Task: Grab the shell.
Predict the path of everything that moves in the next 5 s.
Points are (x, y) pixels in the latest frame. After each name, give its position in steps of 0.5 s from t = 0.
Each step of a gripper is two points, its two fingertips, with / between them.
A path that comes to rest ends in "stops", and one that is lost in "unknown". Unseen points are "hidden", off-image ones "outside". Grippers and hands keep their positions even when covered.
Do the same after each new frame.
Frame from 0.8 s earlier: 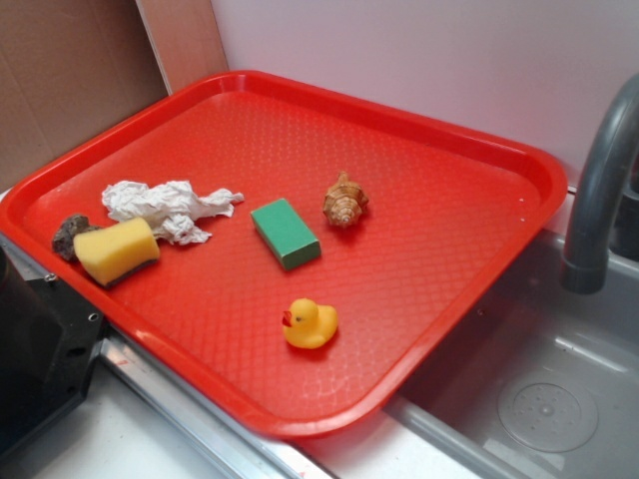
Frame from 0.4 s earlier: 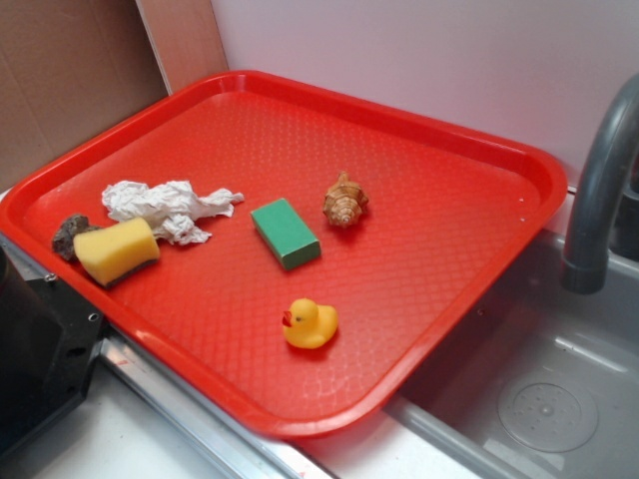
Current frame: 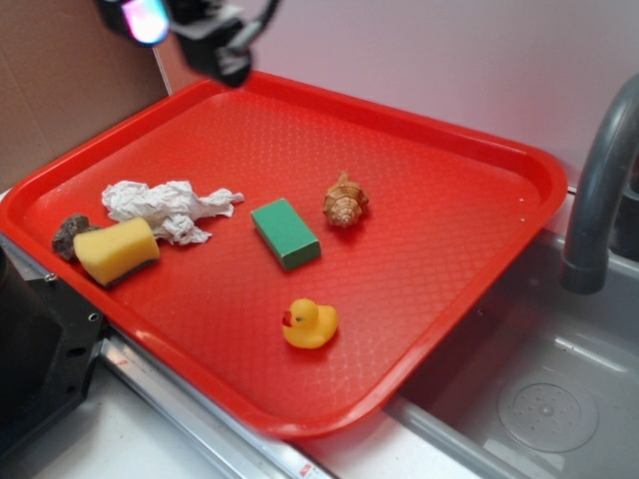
green rectangular block: (286, 234) (286, 234) (278, 241) (260, 261) (250, 267) (241, 271) (236, 273) stops
robot's right gripper: (168, 59)/(232, 85) (308, 134)/(375, 145) (319, 208)/(382, 230) (303, 269)/(350, 291) (231, 155)/(252, 167) (317, 112)/(389, 123) (316, 123)/(394, 132) (324, 166)/(400, 169) (326, 165)/(402, 169) (318, 181)/(394, 186) (314, 193)/(390, 197)

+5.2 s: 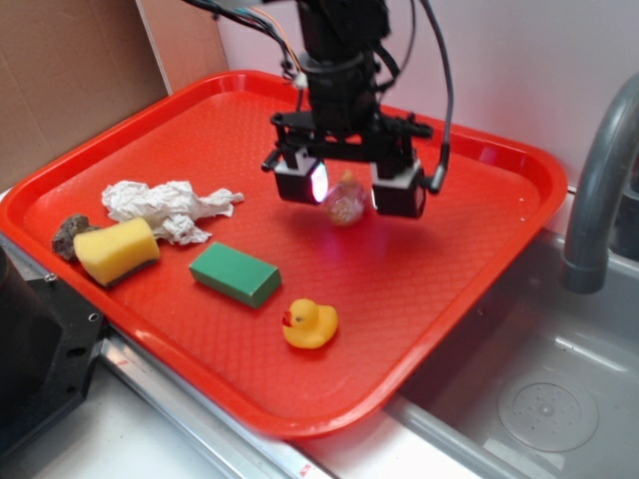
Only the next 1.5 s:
robot's right gripper: (322, 207)/(397, 214) (349, 218)/(406, 224) (349, 99)/(398, 111) (220, 9)/(262, 21)

